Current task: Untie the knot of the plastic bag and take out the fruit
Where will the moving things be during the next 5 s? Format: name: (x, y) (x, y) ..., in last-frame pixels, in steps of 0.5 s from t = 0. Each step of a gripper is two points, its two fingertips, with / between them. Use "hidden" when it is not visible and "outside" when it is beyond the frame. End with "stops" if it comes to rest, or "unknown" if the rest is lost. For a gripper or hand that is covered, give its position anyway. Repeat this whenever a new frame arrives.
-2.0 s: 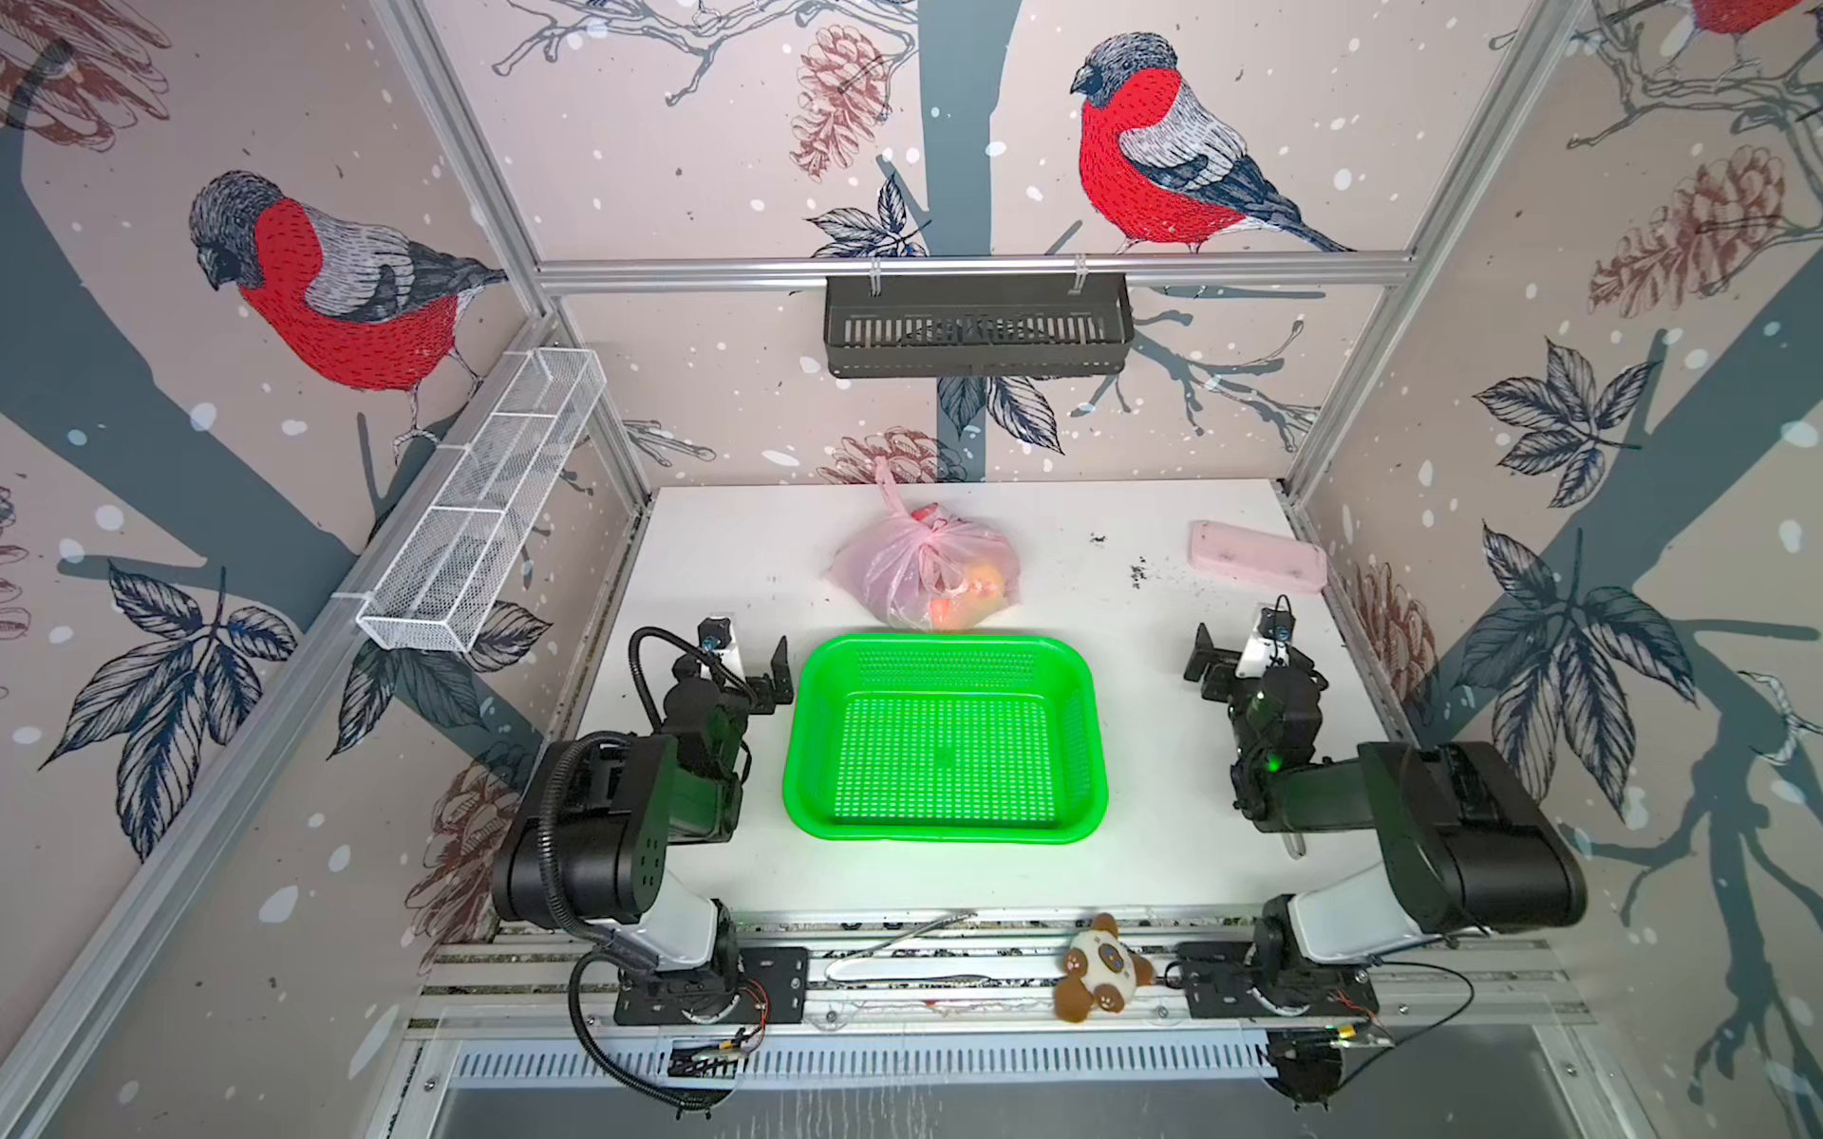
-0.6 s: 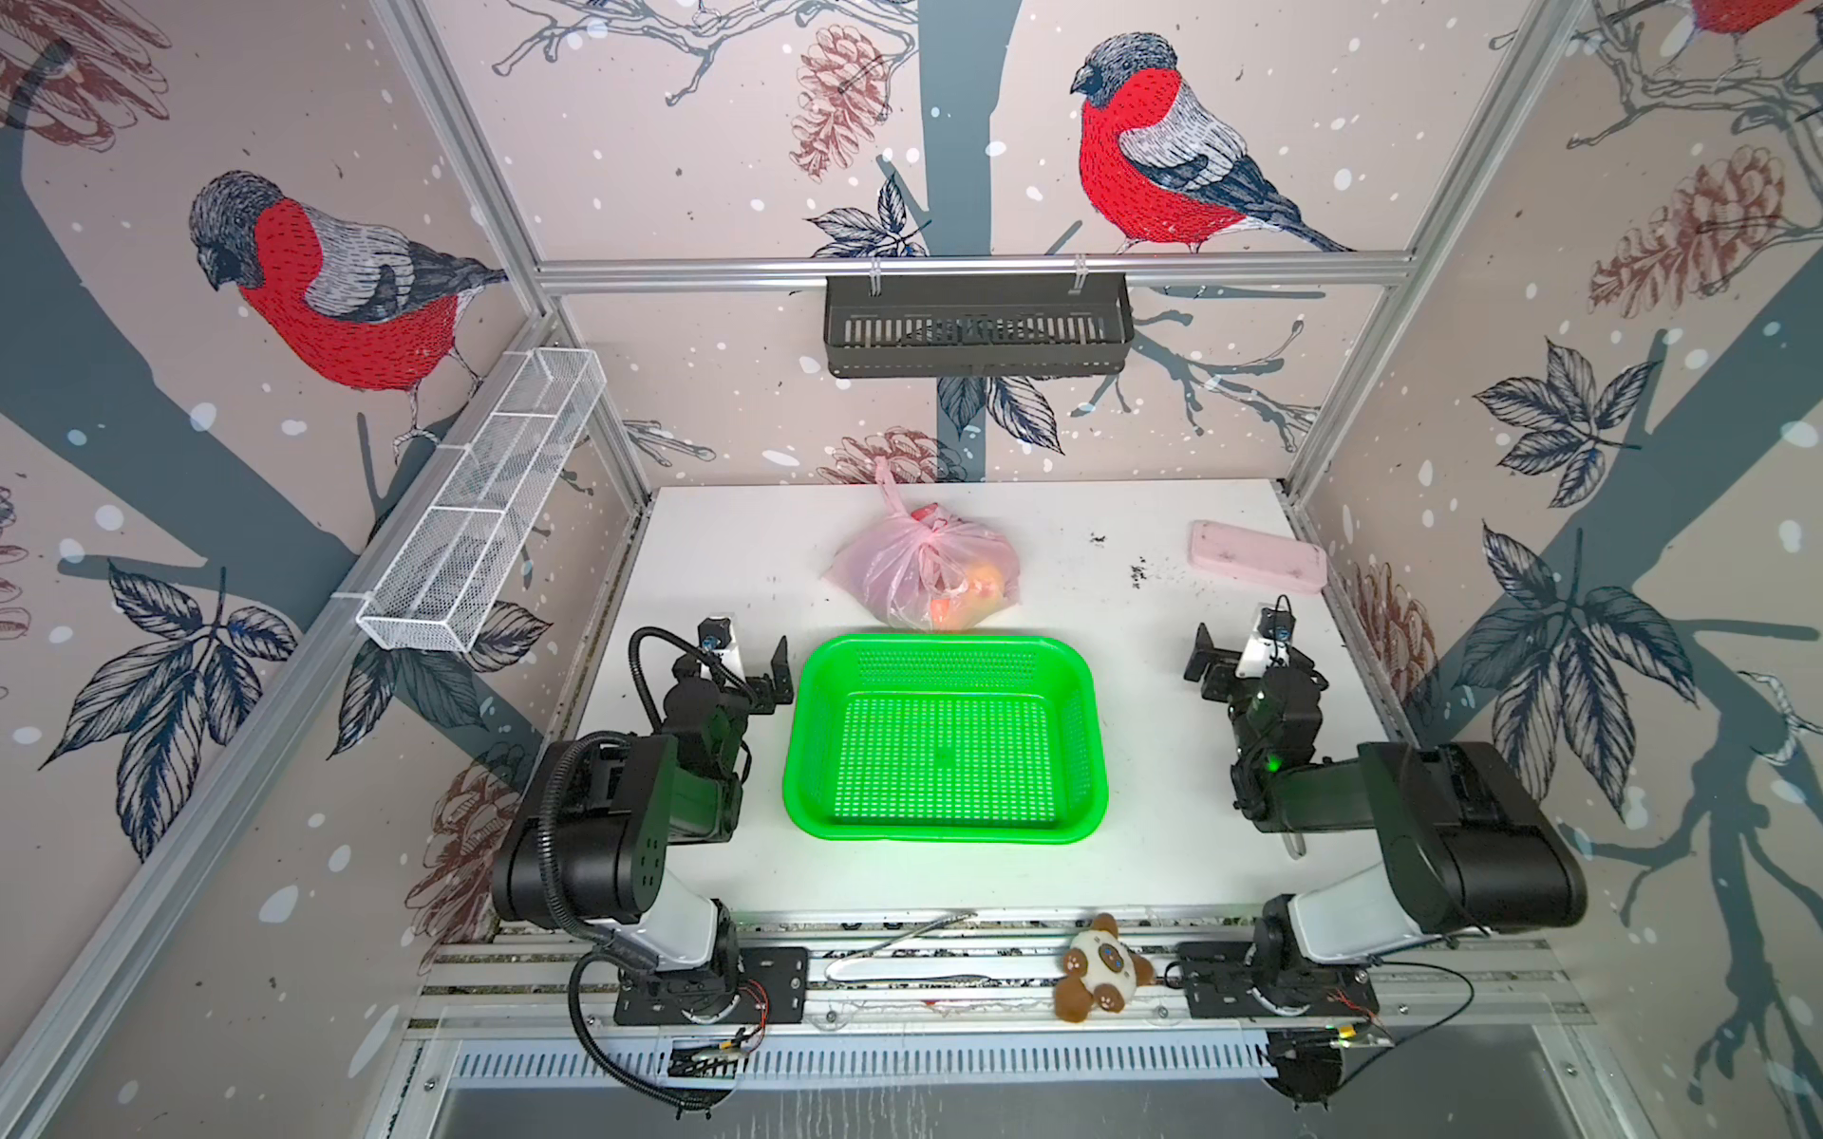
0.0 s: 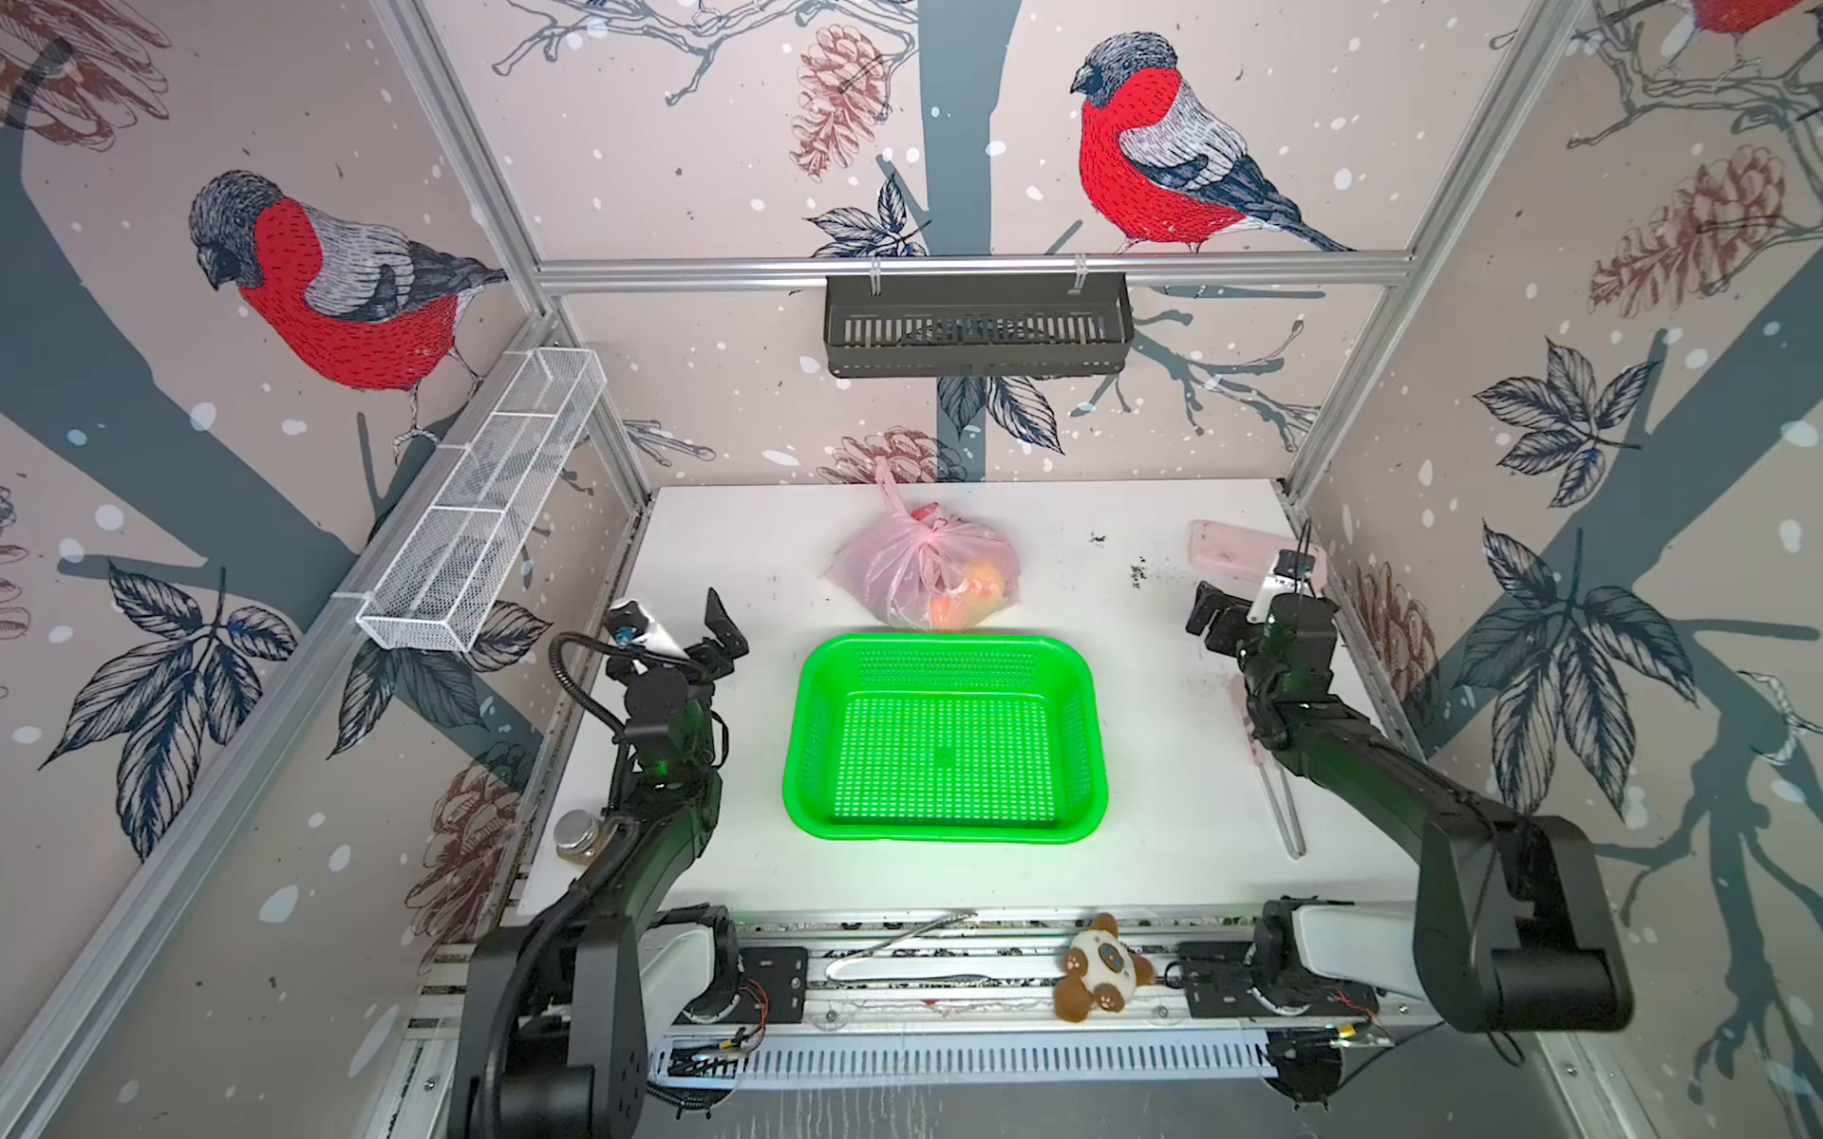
green plastic basket: (946, 738) (946, 738) (946, 738) (946, 738) (946, 738) (973, 721) (1012, 699) (1047, 695) (1066, 687) stops
left gripper: (652, 601)/(712, 589) (704, 625)/(731, 610) (729, 698)/(763, 700) (758, 712)/(786, 735) (800, 712)/(823, 743) (833, 723)/(852, 755) (878, 735)/(894, 766) (924, 737)/(937, 766) (951, 737)/(963, 766) stops
right gripper: (1199, 587)/(1239, 589) (1169, 611)/(1187, 595) (1134, 644)/(1142, 612) (1117, 666)/(1122, 632) (1111, 692)/(1111, 658) (1119, 694)/(1118, 660) (1128, 700)/(1134, 666) (1113, 724)/(1118, 692) (1103, 749)/(1109, 719) stops

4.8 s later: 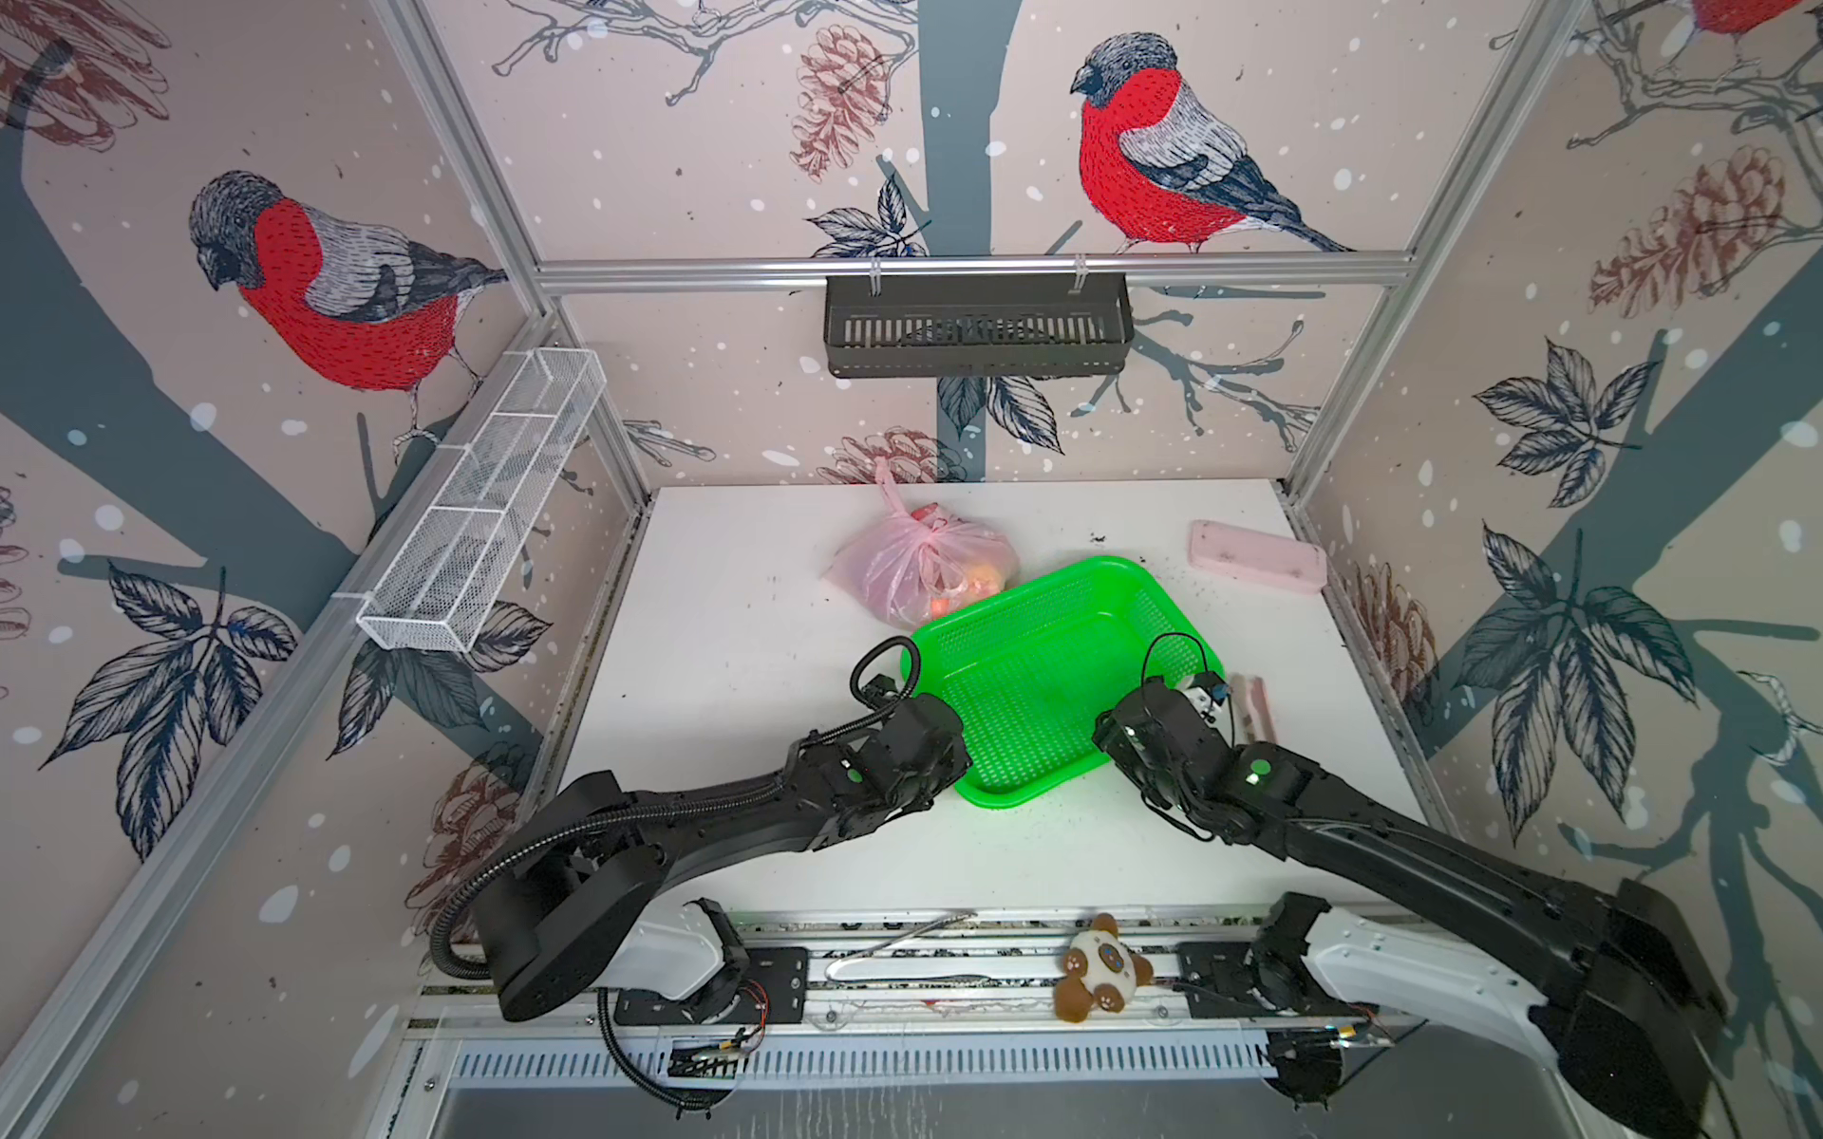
green plastic basket: (1062, 681) (1060, 678) (1060, 685) (1082, 696) stops
left gripper: (954, 735)/(966, 766) (967, 733)/(976, 762) (958, 717)/(970, 747) (912, 689)/(931, 721) (914, 674)/(929, 712) (972, 670)/(979, 707) (1017, 687)/(1019, 724) (1018, 718)/(1015, 752) (1026, 732)/(1022, 770) (1032, 742)/(1027, 781) (1005, 681)/(1007, 718)
right gripper: (1097, 743)/(1102, 715) (1092, 754)/(1100, 725) (1110, 750)/(1120, 721) (1152, 731)/(1166, 696) (1153, 710)/(1163, 669) (1158, 713)/(1162, 668) (1159, 678)/(1166, 637) (1170, 656)/(1181, 613) (1165, 659)/(1176, 618) (1156, 659)/(1167, 620) (1133, 658)/(1143, 619)

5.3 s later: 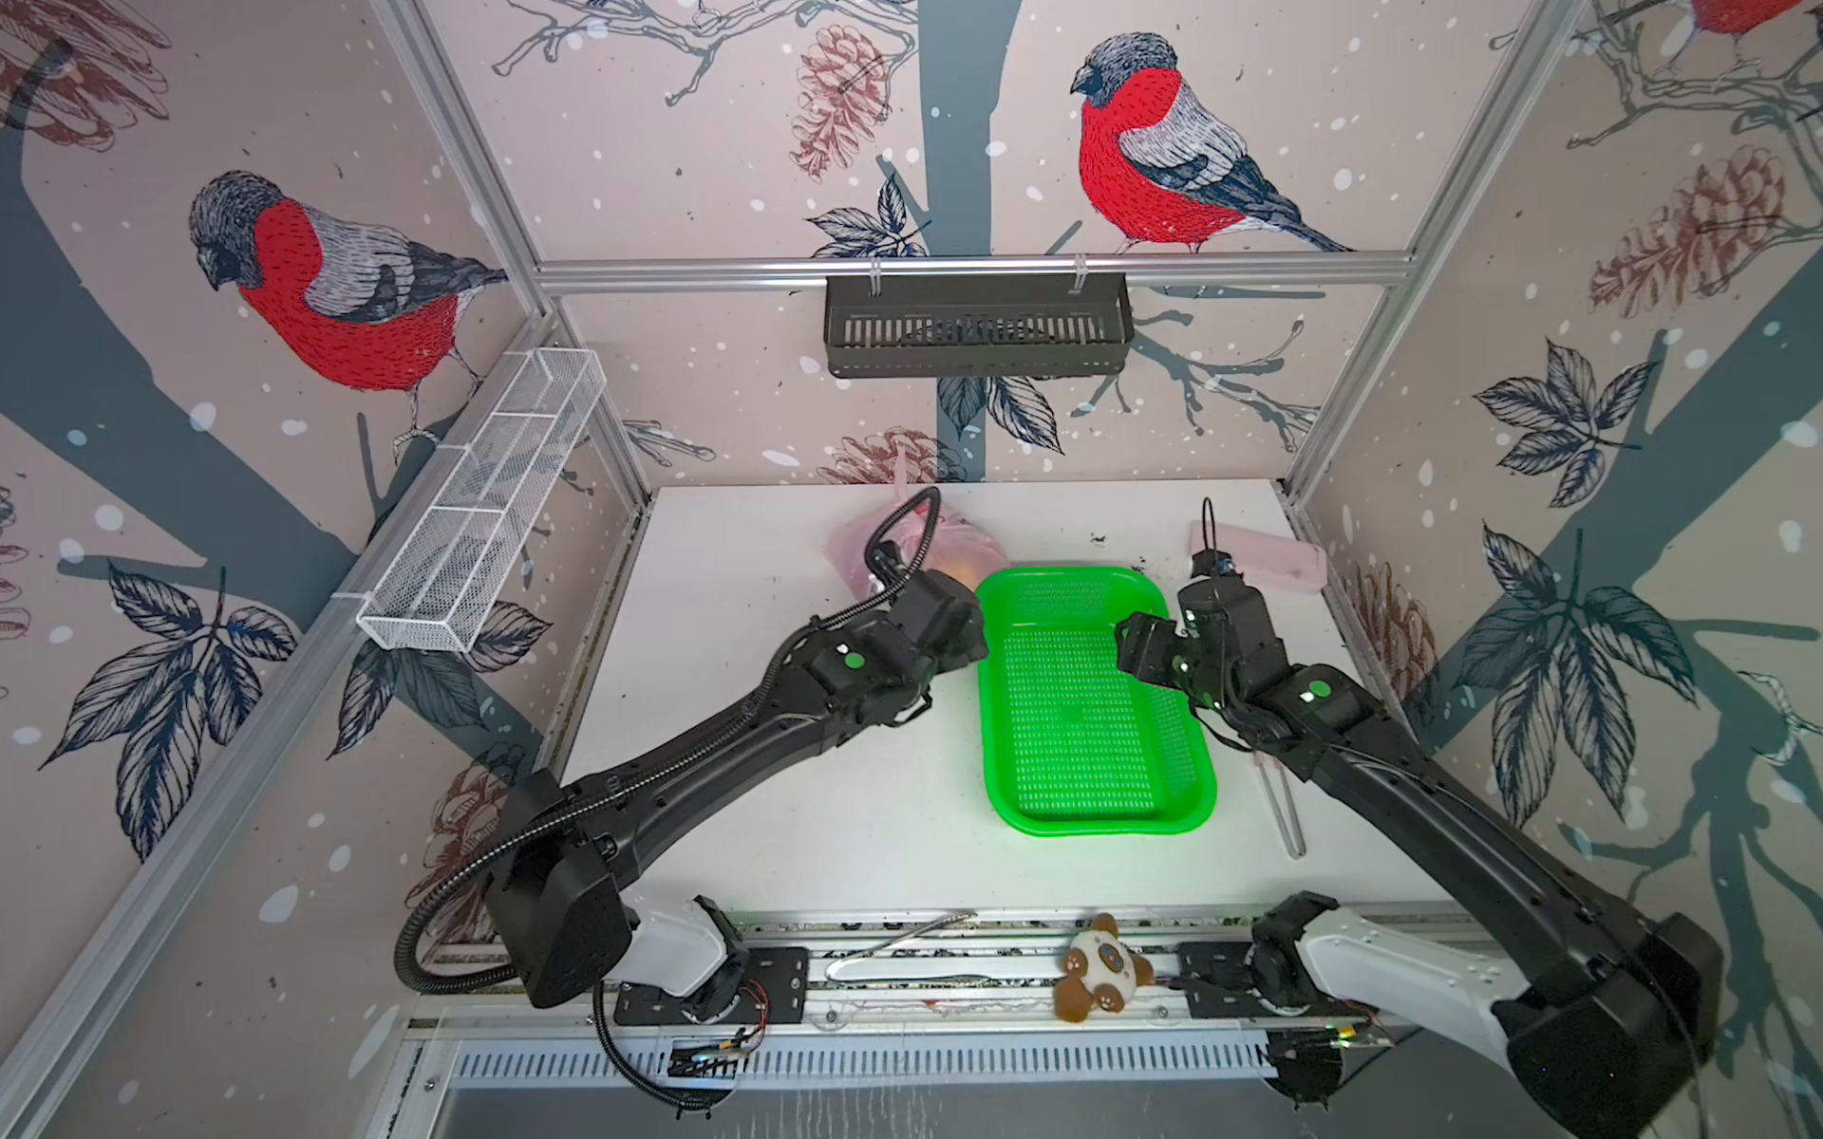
pink plastic bag of fruit: (920, 564) (923, 564) (925, 565) (916, 573) (897, 587) (881, 589) (886, 591) (884, 594) (859, 625) (834, 668) (829, 678)
left gripper: (971, 609)/(983, 644) (904, 520)/(915, 553) (907, 504)/(917, 535) (892, 531)/(900, 562) (856, 586)/(866, 618) (830, 640)/(841, 674) (864, 583)/(873, 619) (866, 580)/(874, 613) (837, 630)/(846, 665) (809, 681)/(820, 714) (803, 692)/(815, 723)
right gripper: (1117, 658)/(1125, 621) (1108, 663)/(1116, 626) (1103, 663)/(1109, 626) (1096, 668)/(1100, 630) (1066, 679)/(1067, 639) (1001, 677)/(998, 634) (975, 649)/(971, 605) (968, 642)/(964, 599) (944, 650)/(934, 606) (882, 670)/(867, 634) (846, 677)/(829, 650)

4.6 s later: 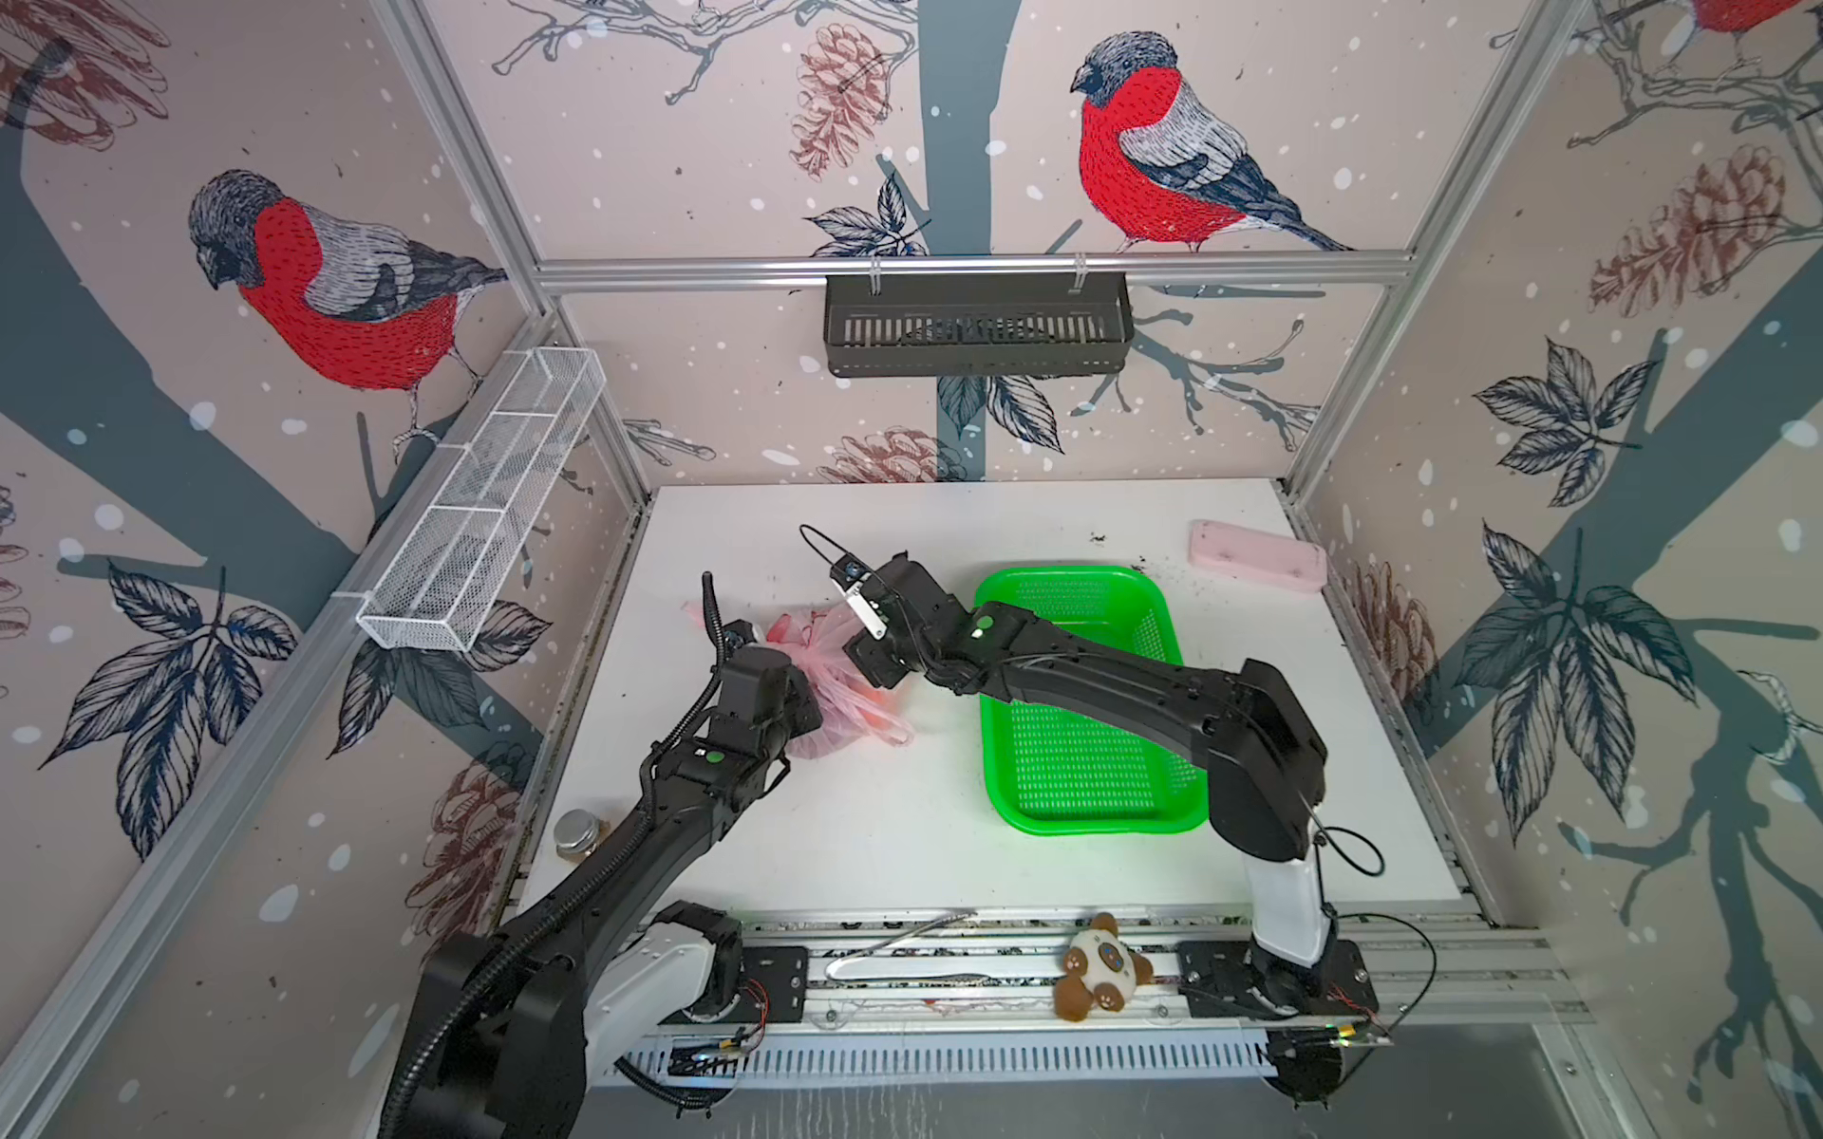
right gripper: (863, 675)/(846, 644) (840, 678)/(823, 652) (853, 683)/(836, 654) (862, 695)/(843, 665) (870, 707)/(850, 676) (842, 709)/(829, 675) (830, 714)/(816, 682) (835, 707)/(820, 676) (865, 687)/(850, 653) (911, 660)/(895, 621) (943, 650)/(925, 605)

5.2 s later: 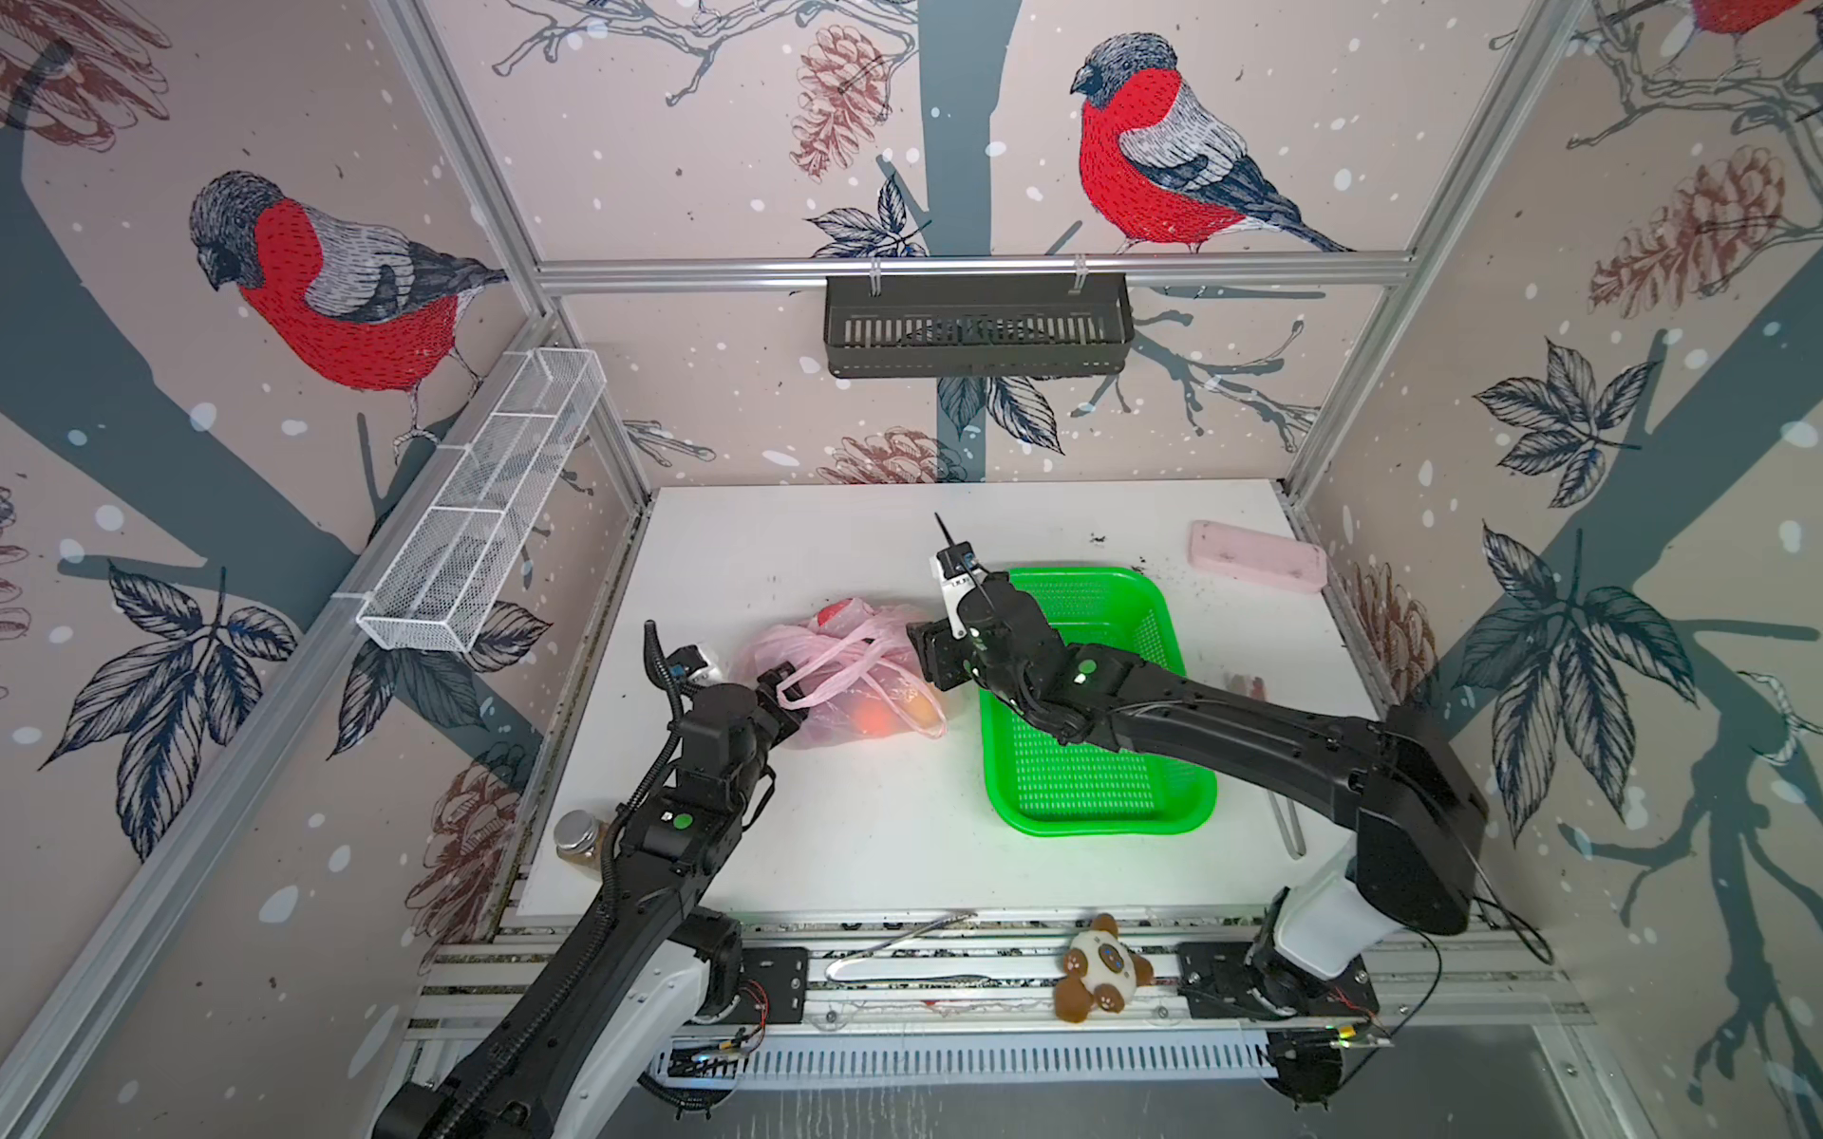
left gripper: (780, 672)/(800, 718) (784, 675)/(806, 717) (792, 677)/(811, 716) (809, 676)/(825, 712) (850, 669)/(864, 702) (874, 662)/(886, 687) (908, 677)/(928, 698) (893, 658)/(918, 663) (827, 629)/(845, 620) (781, 618)/(796, 608) (806, 608)/(822, 602)
right gripper: (929, 678)/(911, 629) (882, 731)/(862, 696) (871, 712)/(855, 679) (879, 690)/(868, 656) (938, 663)/(934, 620) (943, 655)/(934, 612) (943, 655)/(934, 615) (943, 655)/(929, 615) (937, 661)/(924, 617) (924, 679)/(914, 626) (941, 683)/(922, 634)

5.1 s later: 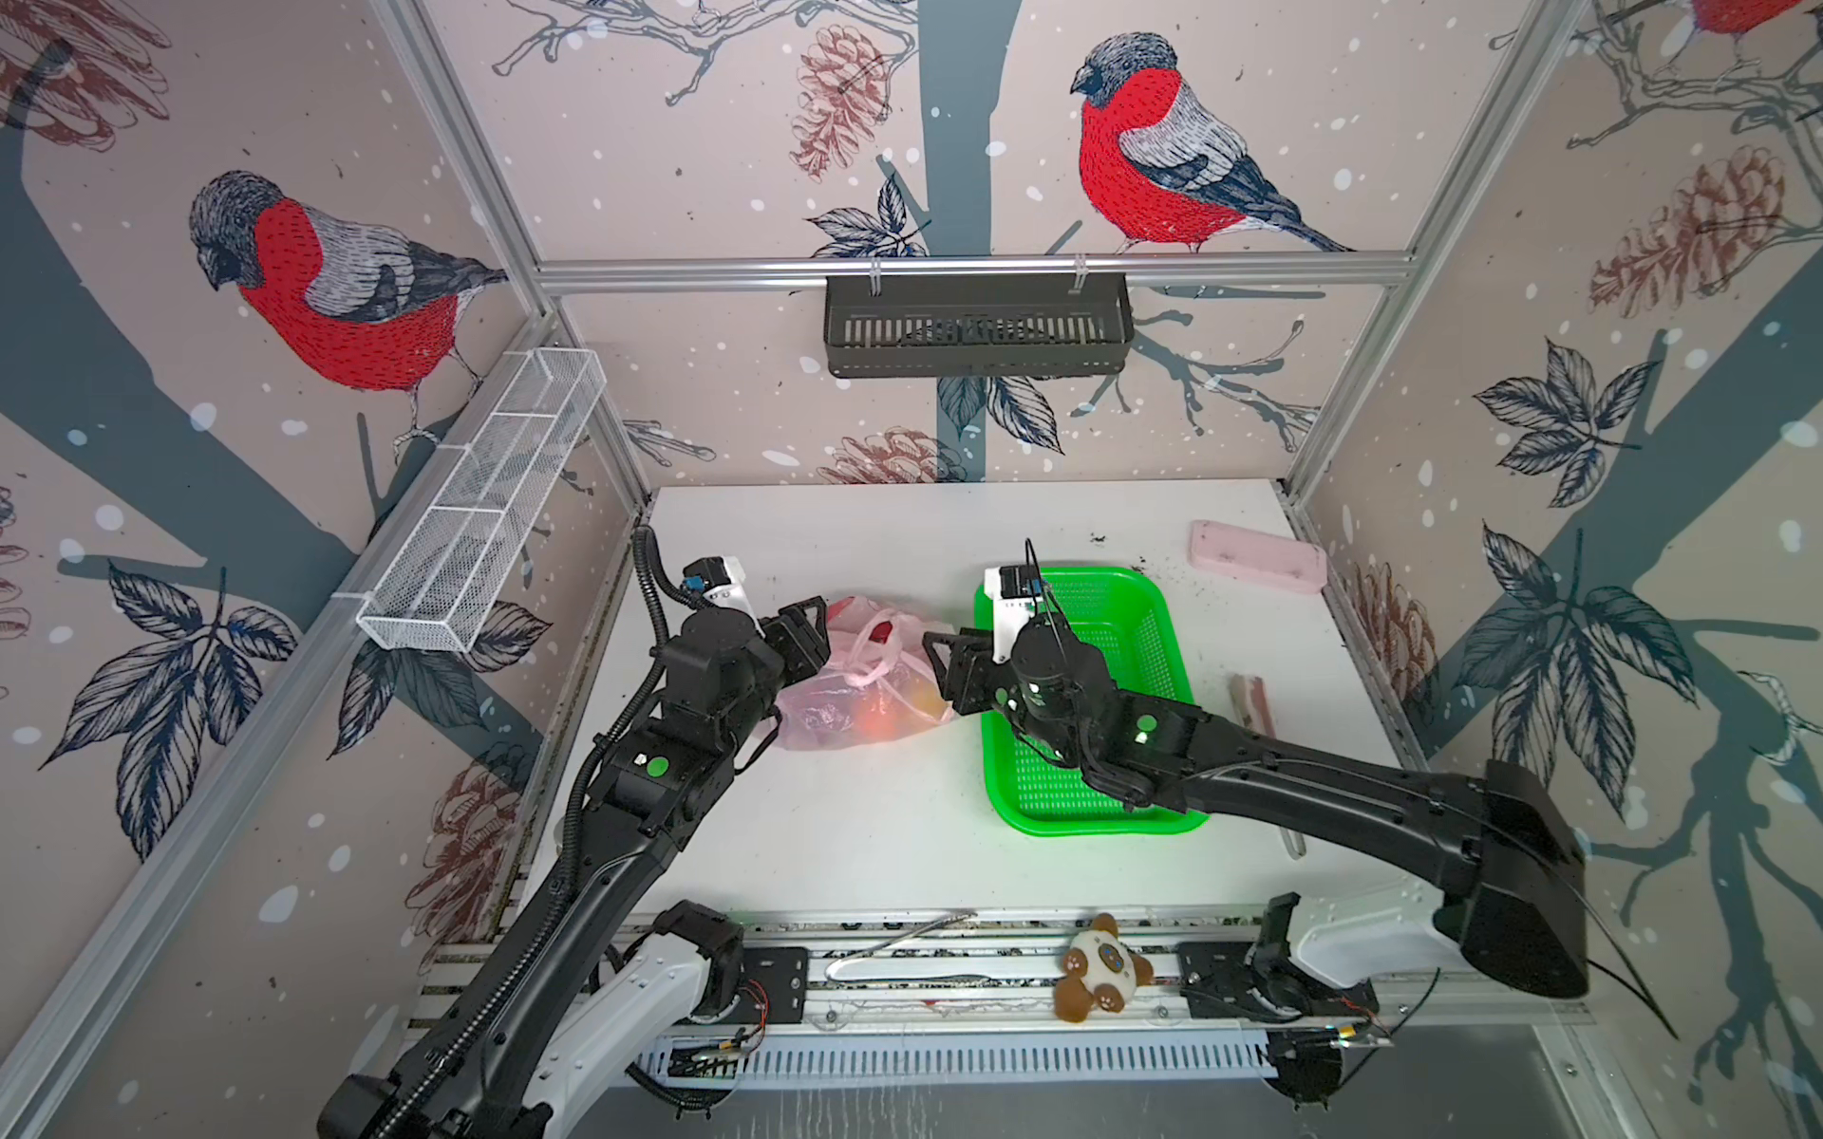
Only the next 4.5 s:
left gripper: (809, 607)/(826, 601) (812, 611)/(829, 605) (812, 615)/(829, 609) (790, 620)/(808, 629) (758, 638)/(778, 666) (748, 628)/(772, 655) (754, 638)/(774, 667) (756, 644)/(775, 672) (751, 649)/(770, 676) (756, 644)/(773, 655)
right gripper: (943, 683)/(923, 635) (936, 715)/(917, 674) (934, 729)/(917, 692) (883, 738)/(862, 698) (806, 749)/(780, 703) (801, 734)/(771, 690) (818, 729)/(781, 682) stops

